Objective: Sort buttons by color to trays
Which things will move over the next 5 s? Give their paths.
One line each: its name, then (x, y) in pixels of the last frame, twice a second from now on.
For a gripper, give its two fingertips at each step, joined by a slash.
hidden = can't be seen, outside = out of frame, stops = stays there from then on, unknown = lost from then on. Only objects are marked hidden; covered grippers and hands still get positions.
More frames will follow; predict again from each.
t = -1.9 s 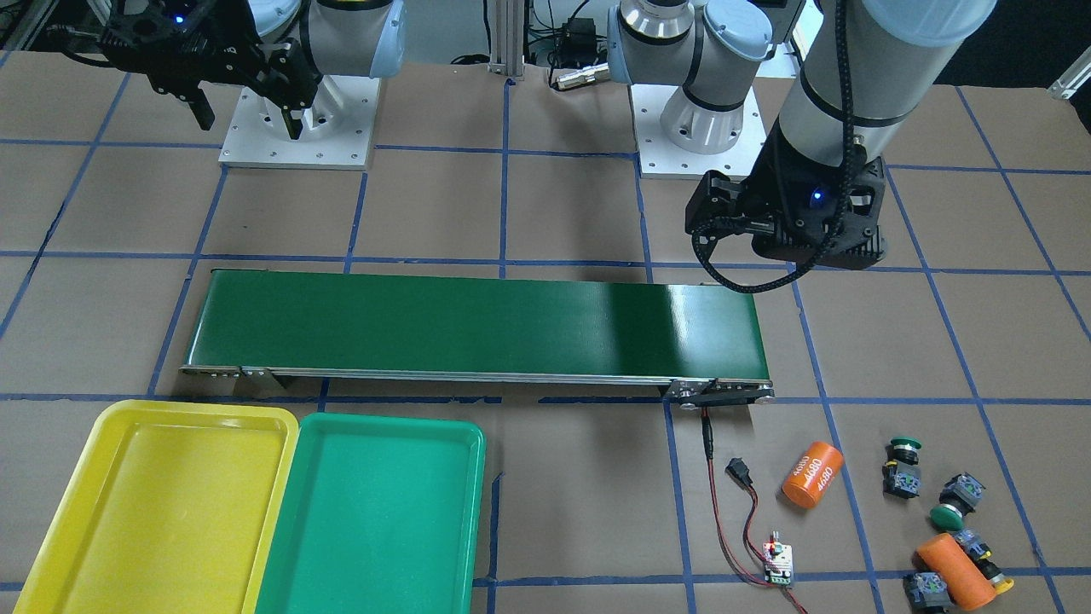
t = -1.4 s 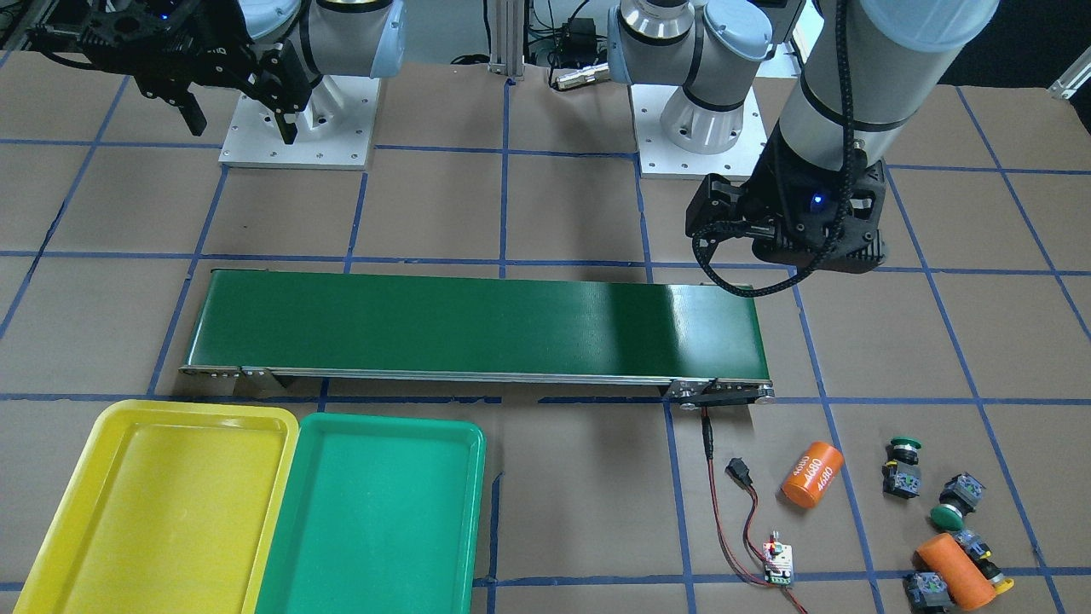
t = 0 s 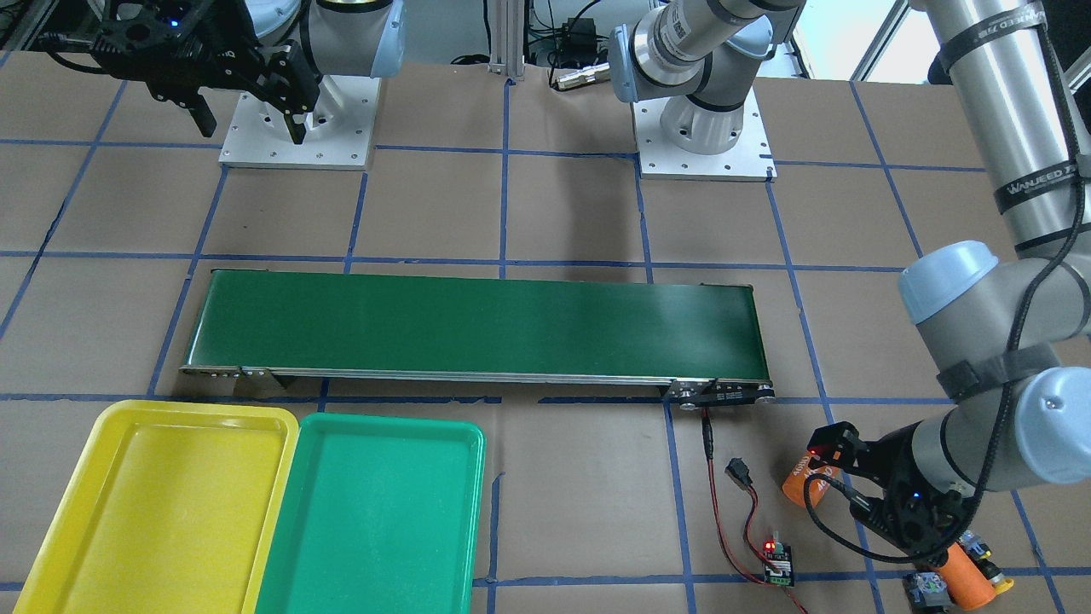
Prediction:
orange cylinder marked 4680: (811, 474) (813, 477) (815, 480) (816, 481) (773, 405) (733, 337) (719, 336) (704, 334) (692, 332) (683, 329) (673, 327)
robot's left gripper: (879, 507)/(814, 465) (855, 516)/(801, 472) (829, 497)/(790, 464) (827, 472)/(798, 447) (771, 388)/(748, 357) (745, 349)/(731, 316) (718, 340)/(706, 309) (707, 343)/(692, 310) (730, 348)/(701, 291) (824, 420)/(776, 357) (925, 517)/(855, 472)

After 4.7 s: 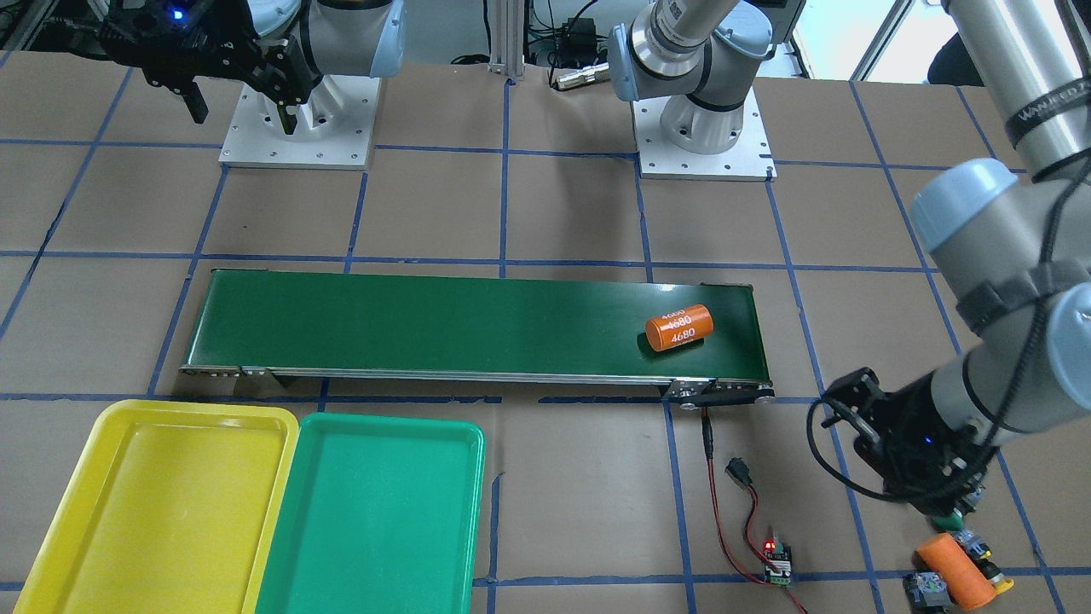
orange cylinder marked 4680: (678, 327) (667, 327) (656, 326) (645, 326) (633, 326) (622, 326) (610, 325) (598, 325) (587, 324) (576, 324) (565, 324)
yellow push button: (927, 599) (927, 599) (927, 599) (927, 599) (927, 599) (927, 599) (877, 539) (818, 468) (761, 400) (715, 355) (681, 322)
robot's left gripper: (882, 476)/(821, 418) (942, 539)/(871, 513) (949, 576)/(880, 571) outside/(889, 609) outside/(889, 608) (952, 605)/(899, 601) (933, 593)/(902, 589) (857, 499)/(826, 490) (772, 383)/(742, 372) (713, 328)/(685, 315) (688, 305)/(664, 288)

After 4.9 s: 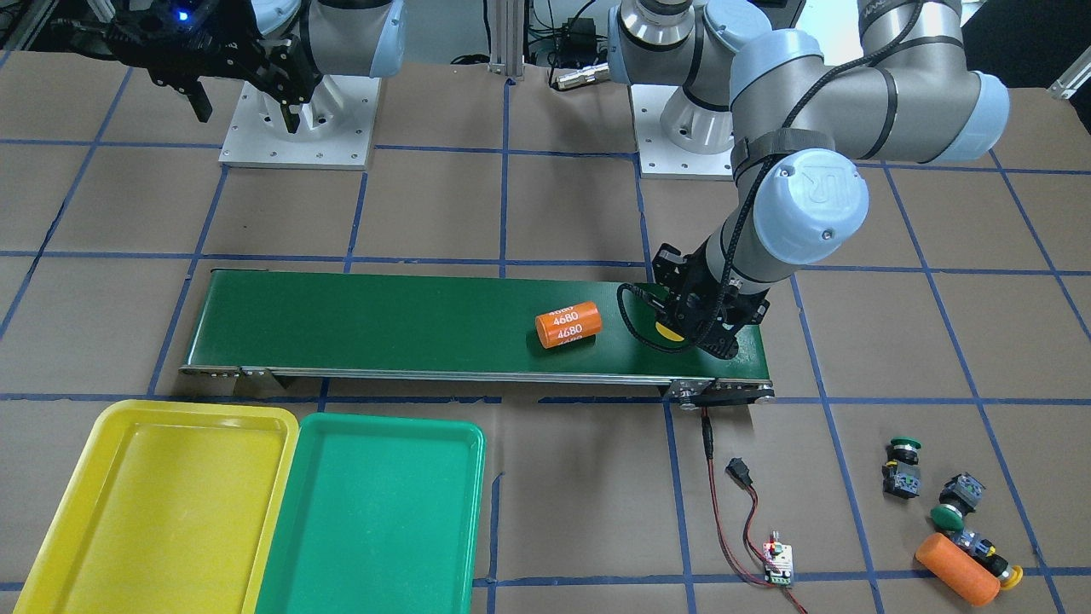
orange cylinder marked 4680: (568, 324) (555, 323) (543, 322) (530, 322) (517, 322) (505, 322) (492, 322) (480, 322) (468, 321) (456, 321) (442, 321)
yellow push button: (680, 321) (684, 325) (688, 328) (682, 329) (674, 328) (664, 327) (652, 326) (640, 326) (628, 326) (616, 326) (603, 325)
plain orange cylinder: (956, 570) (956, 570) (956, 570) (956, 570) (956, 570) (956, 570) (956, 570) (956, 570) (956, 572) (955, 571) (923, 528)
robot's left gripper: (694, 311)/(669, 295) (681, 309)/(658, 290) (706, 329)/(686, 309) (707, 337)/(689, 315) (737, 350)/(695, 300) (877, 422)/(814, 373) (979, 521)/(911, 476) (998, 576)/(934, 526) (998, 598)/(933, 549) (993, 601)/(929, 552) (979, 594)/(920, 551)

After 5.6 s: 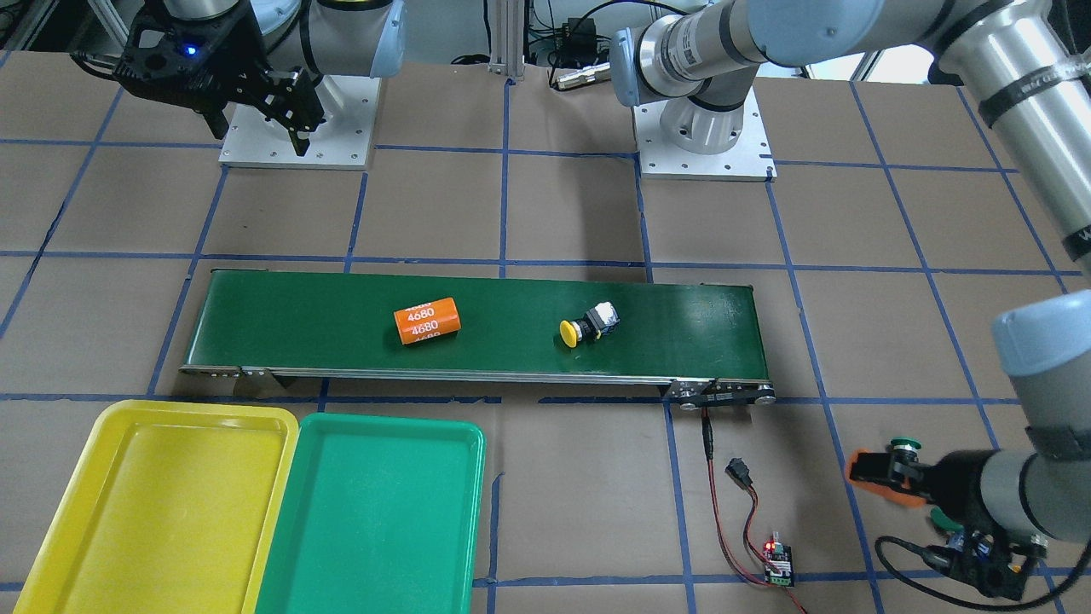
orange cylinder marked 4680: (426, 321) (413, 320) (400, 319) (387, 319) (374, 319) (362, 319) (349, 319) (336, 319) (322, 319) (310, 318) (297, 317)
yellow push button: (588, 324) (576, 324) (564, 324) (552, 324) (540, 323) (527, 323) (514, 322) (502, 322) (489, 322) (477, 322) (466, 322)
plain orange cylinder: (886, 479) (810, 415) (734, 351) (699, 323) (695, 324) (692, 325) (686, 327) (678, 329) (669, 331) (658, 331) (646, 331)
robot's left gripper: (917, 501)/(857, 479) (800, 365)/(741, 354) (743, 323)/(684, 315) (725, 322)/(668, 315) (717, 317)/(661, 312) (717, 326)/(661, 321) (721, 331)/(660, 328) (735, 334)/(671, 332) (815, 377)/(744, 371) (905, 454)/(839, 435) (929, 489)/(867, 466)
robot's right gripper: (300, 153)/(225, 136) (299, 160)/(228, 137) (293, 186)/(226, 158) (289, 197)/(224, 168) (287, 196)/(221, 166) (288, 197)/(223, 167) (292, 199)/(228, 168) (296, 203)/(233, 173) (296, 210)/(233, 180) stops

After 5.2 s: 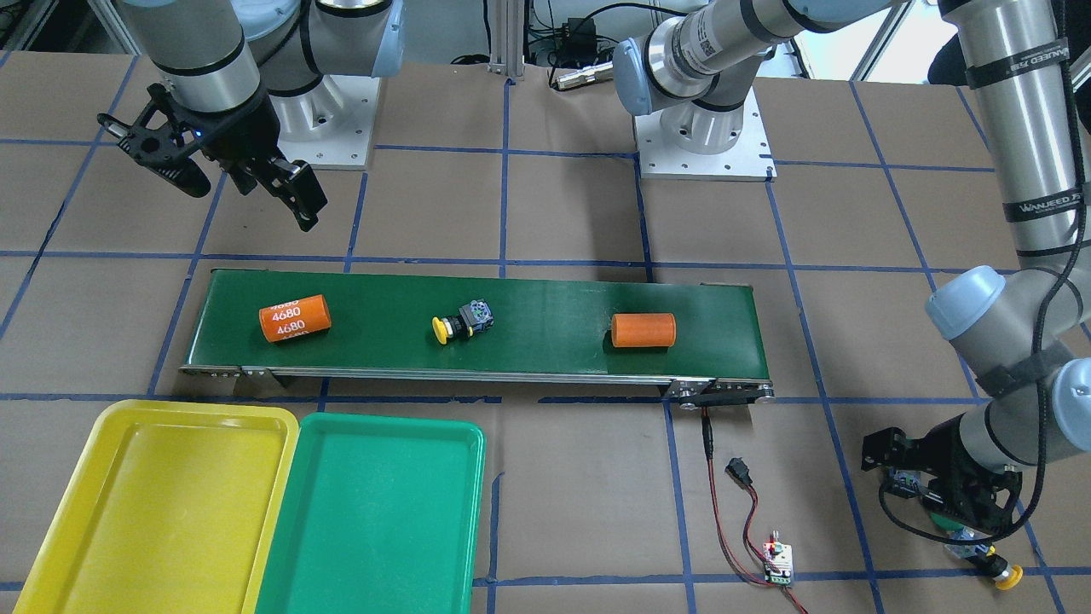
orange cylinder marked 4680: (293, 317) (284, 317) (274, 317) (261, 317) (246, 317) (231, 319) (216, 322) (202, 325) (193, 327) hidden (116, 385)
yellow push button: (462, 322) (453, 322) (445, 321) (430, 321) (415, 321) (394, 323) (362, 330) (331, 337) (274, 363) (181, 418) (138, 453)
plain orange cylinder: (643, 331) (634, 330) (625, 329) (612, 327) (597, 324) (583, 322) (571, 322) (559, 321) (547, 321) (535, 321) (523, 321)
green push button: (902, 467) (892, 454) (881, 441) (817, 399) (742, 351) (690, 323) (677, 323) (664, 324) (651, 324) (639, 324) (628, 324)
green mushroom push button: (956, 500) (956, 500) (956, 500) (956, 500) (956, 500) (956, 500) (956, 500) (956, 500) (953, 496) (946, 488) (885, 436)
robot's left gripper: (925, 492)/(864, 468) (906, 491)/(863, 474) (853, 443)/(826, 435) (765, 375)/(738, 368) (716, 336)/(687, 333) (777, 356)/(711, 351) (930, 436)/(863, 415) (1000, 491)/(937, 458) (987, 518)/(930, 477) (954, 500)/(930, 483) (881, 423)/(855, 411)
robot's right gripper: (305, 226)/(249, 191) (343, 277)/(300, 236) (392, 323)/(354, 280) (408, 335)/(371, 291) (410, 343)/(376, 297) (415, 344)/(383, 298) (407, 333)/(387, 306) (386, 332)/(370, 312) (301, 360)/(278, 342) (201, 411)/(172, 398) (154, 446)/(122, 441)

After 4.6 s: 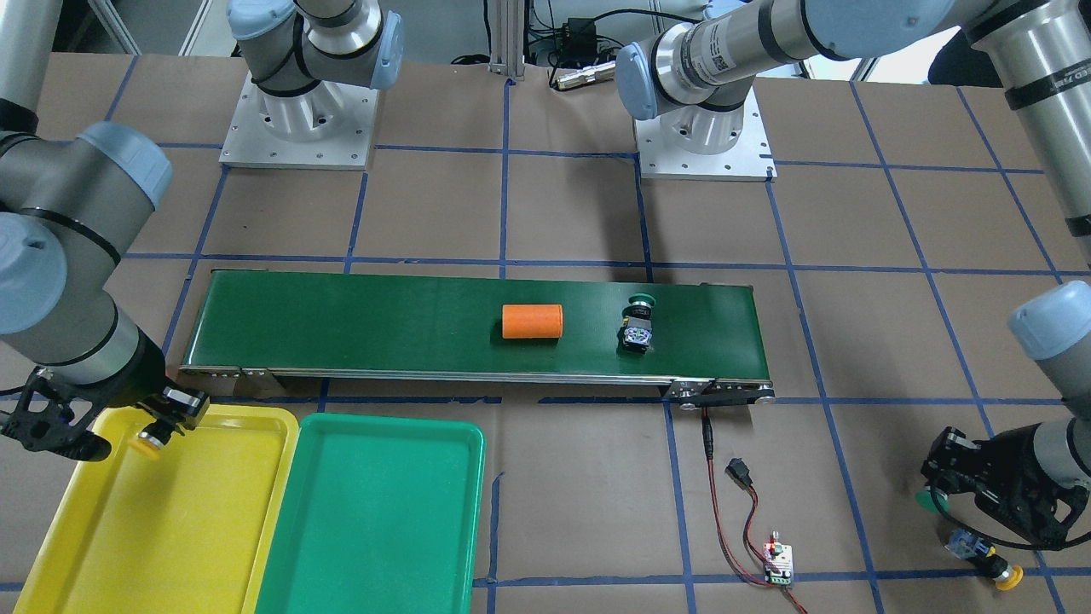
yellow push button: (160, 430) (132, 460) (137, 471) (143, 478) stops
plain orange cylinder: (532, 321) (521, 321) (507, 321) (493, 320) (482, 319) (470, 319) (456, 319) (441, 319) (428, 319) (415, 318) (401, 318)
green push button: (636, 324) (626, 324) (612, 324) (599, 324) (588, 323) (576, 322) (563, 321) (550, 321) (537, 321) (524, 320) (511, 319)
green mushroom push button: (944, 486) (868, 422) (767, 375) (692, 343) (685, 345) (674, 346) (659, 345) (644, 345) (631, 345) (618, 344) (606, 343)
robot's left gripper: (947, 489)/(922, 473) (850, 401)/(824, 390) (748, 337)/(721, 332) (709, 334)/(682, 331) (715, 329)/(662, 326) (739, 337)/(674, 333) (839, 388)/(768, 387) (976, 504)/(902, 501) (1053, 570)/(988, 577) (1028, 577)/(970, 587) (1010, 577)/(959, 586)
robot's right gripper: (186, 421)/(157, 411) (151, 450)/(119, 445) (157, 464)/(109, 458) (164, 418)/(90, 409) (162, 281)/(79, 270) (193, 200)/(107, 189) (210, 195)/(126, 186) (245, 194)/(163, 189) (283, 194)/(202, 191) stops

